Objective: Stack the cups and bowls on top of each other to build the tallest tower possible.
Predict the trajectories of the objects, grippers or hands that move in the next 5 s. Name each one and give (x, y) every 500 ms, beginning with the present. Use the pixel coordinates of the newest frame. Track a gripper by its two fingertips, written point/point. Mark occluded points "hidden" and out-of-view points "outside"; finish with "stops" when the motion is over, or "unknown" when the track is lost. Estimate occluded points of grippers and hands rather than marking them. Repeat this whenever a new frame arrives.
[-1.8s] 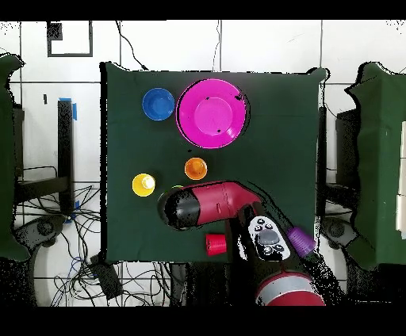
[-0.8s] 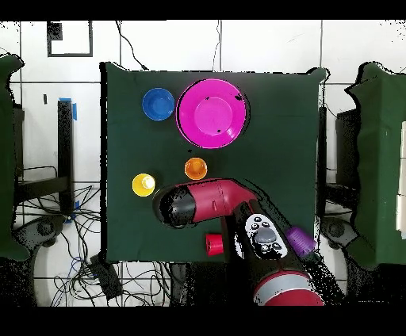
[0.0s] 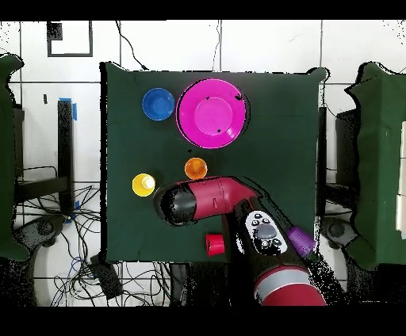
gripper: (177, 198)/(189, 198) (177, 198)/(189, 198) (177, 199)/(189, 198) (178, 198)/(190, 198) (180, 198)/(192, 198) (182, 202)/(193, 201) (180, 205)/(191, 204) (186, 203)/(186, 203) (191, 196)/(191, 196) (193, 190)/(193, 190) (185, 198)/(185, 198)

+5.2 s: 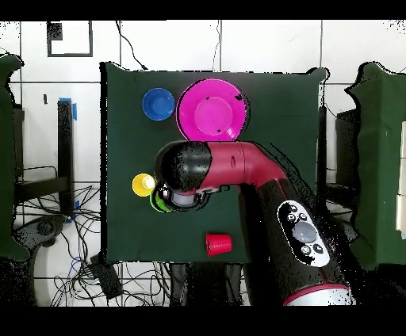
green cup: (166, 197) (167, 175) (175, 146) (183, 130) (184, 124) (183, 115) (189, 101) (191, 98) (190, 100) (193, 101) (197, 100)
gripper: (181, 199)/(181, 199) (183, 180)/(183, 180) (194, 144)/(194, 144) (200, 127)/(200, 127) (198, 133)/(198, 133) (197, 121)/(197, 121) (202, 107)/(202, 107) (205, 104)/(205, 104) (203, 107)/(203, 107) (205, 106)/(205, 106) (208, 106)/(208, 106)

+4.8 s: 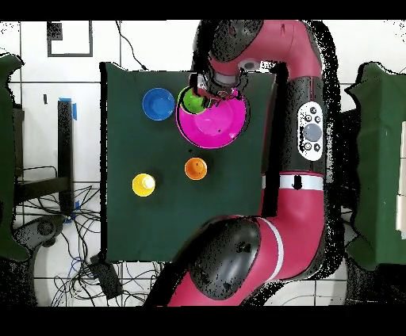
green cup: (195, 100) (199, 101) (201, 106) (201, 109) (204, 111) (210, 111) (213, 111) (214, 112) (214, 113) (214, 111) (214, 108)
gripper: (207, 105)/(207, 105) (210, 106)/(210, 106) (211, 111)/(211, 111) (213, 114)/(213, 114) (213, 115)/(213, 115) (220, 114)/(220, 114) (224, 115)/(224, 115) (223, 116)/(223, 116) (224, 116)/(224, 116) (224, 113)/(224, 113) (225, 111)/(225, 111)

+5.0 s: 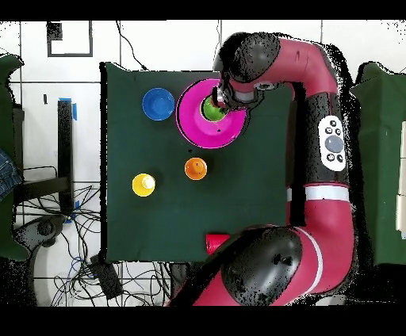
green cup: (214, 108) (214, 117) (214, 122) (214, 124) (215, 123) (215, 123) (213, 123) (214, 122) (210, 122) stops
gripper: (225, 111)/(225, 111) (224, 119)/(224, 119) (223, 124)/(223, 124) (223, 127)/(223, 127) (224, 124)/(224, 124) (224, 125)/(224, 125) (222, 125)/(222, 125) (222, 124)/(222, 124) (221, 124)/(224, 124) (216, 123)/(229, 123) (215, 123)/(228, 123)

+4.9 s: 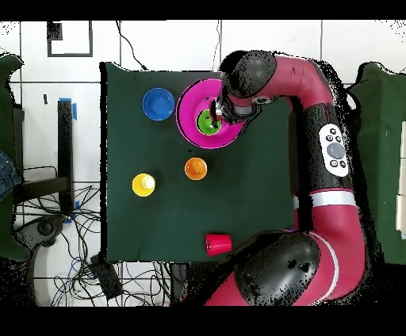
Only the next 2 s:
gripper: (216, 123)/(228, 123) (214, 115)/(227, 115) (213, 110)/(226, 110) (215, 111)/(228, 111) (217, 116)/(231, 116)

